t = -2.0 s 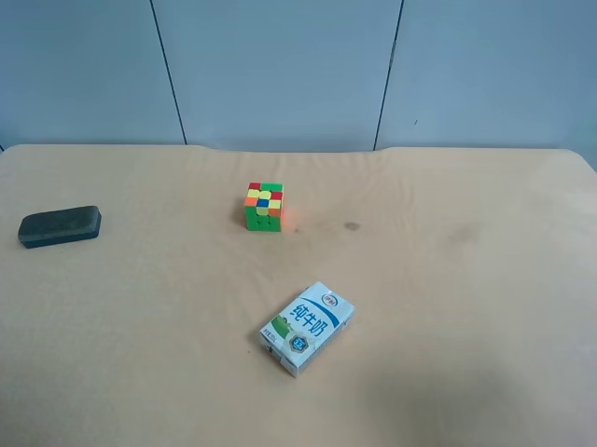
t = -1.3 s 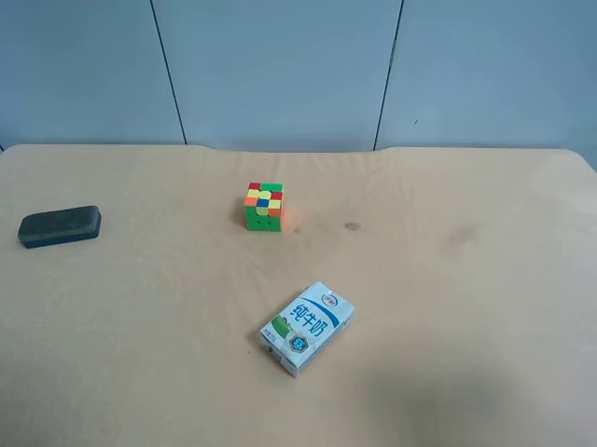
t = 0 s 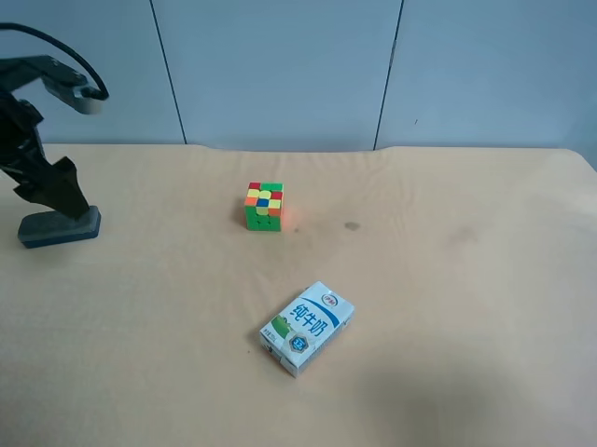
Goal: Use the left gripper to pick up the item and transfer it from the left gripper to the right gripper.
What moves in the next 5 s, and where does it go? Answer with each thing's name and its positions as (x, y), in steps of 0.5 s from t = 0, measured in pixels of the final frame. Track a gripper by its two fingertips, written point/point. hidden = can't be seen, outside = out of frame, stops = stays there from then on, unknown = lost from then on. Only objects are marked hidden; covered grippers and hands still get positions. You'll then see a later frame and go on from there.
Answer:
dark blackboard eraser: (60, 226) (60, 226) (60, 226) (60, 226) (60, 226) (53, 206) (69, 175) (152, 190) (200, 203) (213, 203) (215, 203)
left gripper: (77, 220)/(88, 210) (83, 222)/(92, 214) (56, 243)/(56, 215) (50, 247)/(48, 217) (47, 249)/(46, 220) (39, 233)/(37, 204) (54, 205)/(51, 173) (133, 223)/(132, 189) (178, 238)/(178, 203) (191, 239)/(190, 204) (192, 239)/(191, 203)

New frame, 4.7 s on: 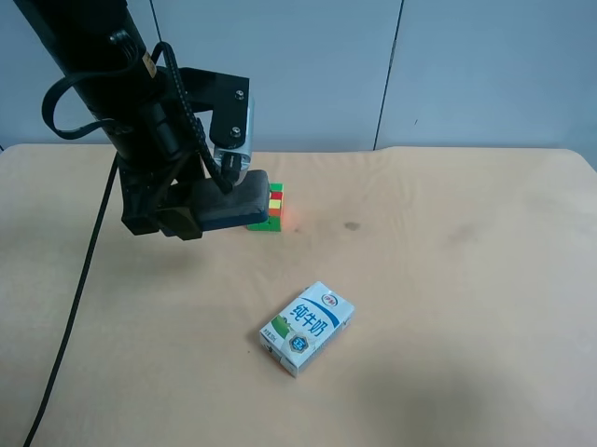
dark blackboard eraser: (215, 202) (215, 203) (219, 198) (222, 194) stops
left gripper: (192, 238)/(191, 203) (192, 239)/(191, 204) (197, 235)/(195, 199) (201, 231)/(199, 196) (201, 231)/(199, 196) (201, 231)/(199, 196) (204, 232)/(202, 196) (195, 229)/(192, 169) (156, 209)/(140, 124) (58, 156)/(3, 61) outside
right gripper: outside (482, 153)/(545, 197) (428, 135)/(463, 190) (352, 137)/(370, 196) (276, 162)/(303, 215) (241, 167)/(266, 210) (227, 186)/(245, 206) (224, 191)/(240, 205) stops

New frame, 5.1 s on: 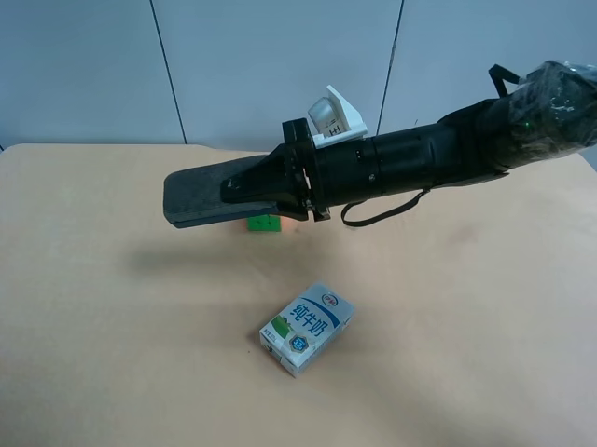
dark blackboard eraser: (220, 191) (220, 192) (220, 192) (229, 198) (291, 163) (331, 173) (368, 189) (396, 202) (404, 225) (409, 240) (409, 240)
right gripper: (222, 191)/(238, 205) (221, 191)/(237, 205) (221, 191)/(237, 205) (228, 197)/(243, 211) (288, 164)/(299, 178) (326, 174)/(336, 186) (362, 188)/(371, 199) (390, 193)/(402, 203) (408, 154)/(451, 167) (452, 132)/(511, 148) (545, 138)/(591, 159)

